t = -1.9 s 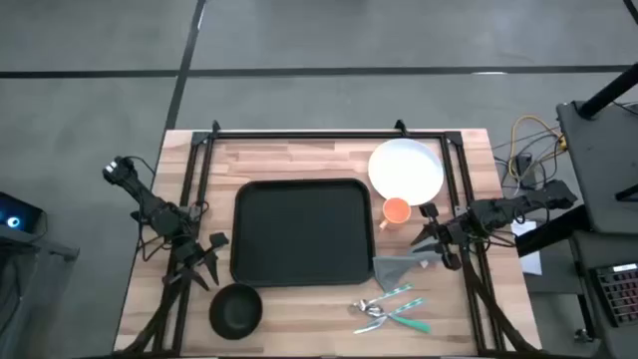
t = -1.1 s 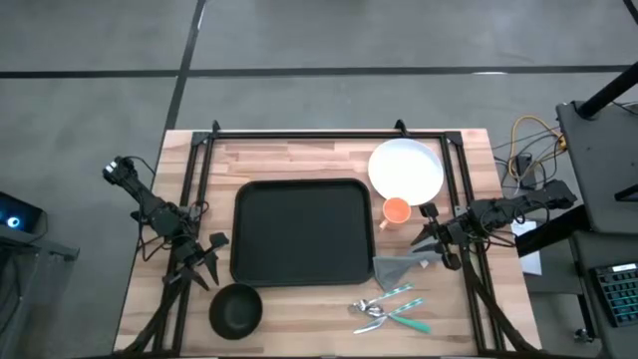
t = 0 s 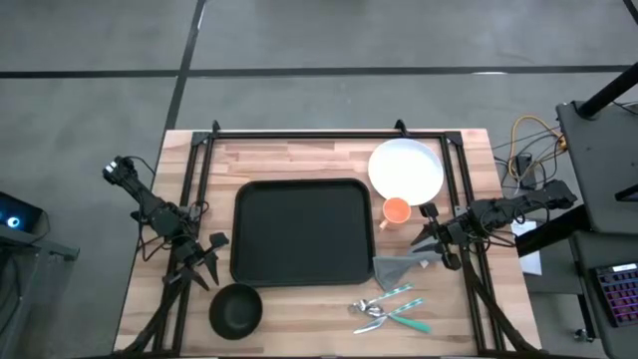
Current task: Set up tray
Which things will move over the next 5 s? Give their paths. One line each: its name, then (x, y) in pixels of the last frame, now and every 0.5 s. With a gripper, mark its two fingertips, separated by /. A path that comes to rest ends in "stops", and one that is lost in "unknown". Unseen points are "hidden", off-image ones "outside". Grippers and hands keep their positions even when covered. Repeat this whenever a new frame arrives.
robot's right gripper: (412, 251)/(410, 247) (412, 251)/(410, 247) (412, 251)/(410, 247) (412, 251)/(410, 247) (412, 251)/(410, 247) (412, 251)/(410, 247) (412, 251)/(410, 247) (412, 251)/(410, 247) (412, 251)/(410, 247) (413, 250)/(411, 246) (449, 224)/(448, 219)

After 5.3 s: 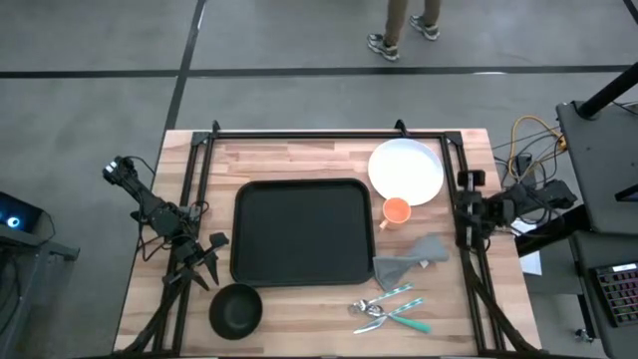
peach mug: (396, 212) (396, 212) (396, 212) (396, 212) (396, 212) (395, 212) (392, 201) (373, 175) (355, 170) (340, 177) (338, 176)
robot's left gripper: (217, 285)/(211, 290) (217, 285)/(211, 290) (217, 285)/(211, 290) (217, 285)/(211, 290) (217, 285)/(211, 290) (217, 285)/(211, 290) (217, 285)/(211, 290) (217, 285)/(211, 290) (217, 285)/(211, 290) (217, 285)/(211, 290) (220, 267)/(216, 274)
robot's right gripper: (450, 207)/(450, 202) (414, 206)/(414, 202) (394, 218)/(394, 213) (389, 227)/(390, 217) (390, 226)/(393, 216) (391, 226)/(393, 219) (388, 216)/(388, 216) (369, 186)/(369, 186) (354, 184)/(354, 184) (337, 191)/(337, 191) (337, 191)/(337, 191)

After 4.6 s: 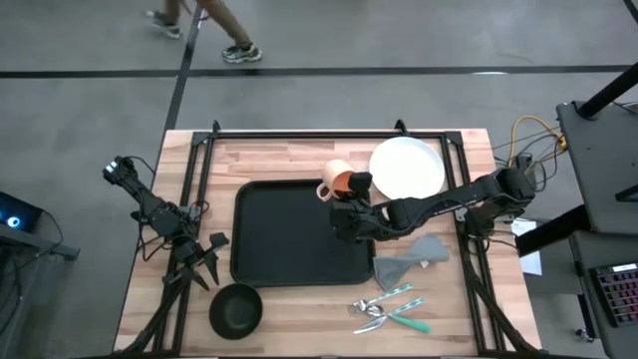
peach mug: (337, 178) (339, 175) (340, 172) (341, 169) (337, 167) (336, 167) (330, 171) (322, 175) (318, 176) stops
robot's left gripper: (217, 285)/(211, 290) (221, 267)/(217, 274) (238, 209)/(239, 217) (250, 204)/(253, 212) (282, 187)/(285, 194) (308, 185)/(311, 191) (308, 182)/(312, 187) (309, 183)/(313, 189) stops
robot's right gripper: (336, 191)/(336, 191) (339, 192)/(339, 191) (340, 190)/(340, 190) (342, 179)/(342, 179) (335, 179)/(335, 179) (335, 180)/(335, 180) (332, 184)/(332, 184) (324, 188)/(324, 188) (317, 191)/(317, 191) (316, 193)/(316, 193) (319, 196)/(320, 188)

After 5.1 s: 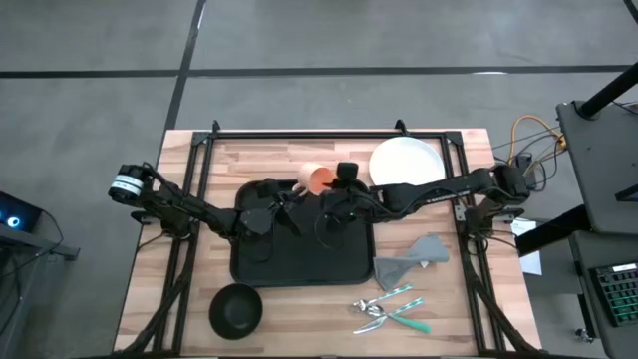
peach mug: (315, 178) (302, 180) (289, 181) (275, 182) (259, 183) (256, 185) (259, 186) (268, 189) (276, 192) (298, 203) (291, 199)
robot's left gripper: (306, 186)/(307, 188) (294, 186)/(296, 188) (284, 192)/(285, 193) (268, 192)/(270, 193) (252, 197)/(254, 198) (248, 196)/(250, 197) (250, 197)/(251, 198) (260, 200)/(262, 201) (270, 205)/(272, 207) (278, 202)/(280, 203) (273, 201)/(275, 202)
robot's right gripper: (323, 193)/(324, 185) (336, 188)/(338, 180) (331, 201)/(332, 194) (333, 252)/(331, 246) (362, 239)/(361, 232) (372, 230)/(372, 224) (370, 231)/(370, 226) stops

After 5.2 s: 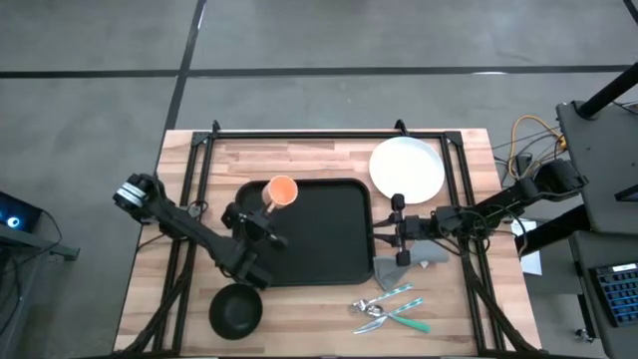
peach mug: (279, 192) (270, 192) (261, 191) (254, 190) stops
robot's left gripper: (275, 203)/(277, 204) (265, 202)/(267, 203) (256, 201)/(258, 202) (252, 200)/(254, 201) (251, 200)/(255, 201) (250, 200)/(255, 202) (249, 199)/(258, 203) (252, 199)/(261, 204) (263, 200)/(272, 207) (272, 210)/(279, 218) (248, 229)/(254, 240)

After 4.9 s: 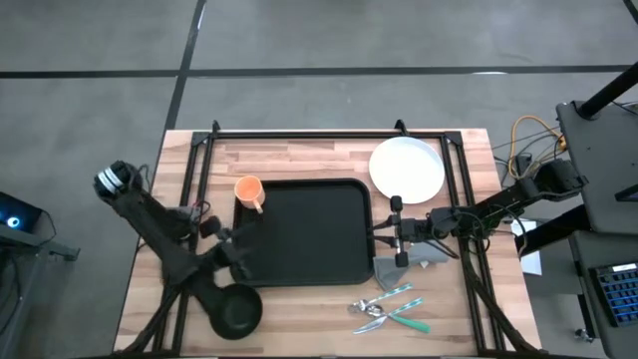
robot's left gripper: (254, 226)/(261, 237) (248, 256)/(248, 269) (232, 284)/(225, 297) (233, 277)/(225, 288) (229, 269)/(221, 280) (223, 277)/(214, 286) (220, 276)/(211, 286) (220, 276)/(211, 286) (223, 278)/(213, 288) stops
robot's right gripper: (366, 235)/(366, 231) (366, 235)/(366, 231) (366, 236)/(366, 232) (366, 235)/(366, 232) (366, 236)/(366, 232) (366, 236)/(366, 232) (366, 232)/(366, 229) (368, 217)/(369, 214) (383, 205)/(387, 198) (389, 202)/(394, 195) (394, 205)/(398, 199)

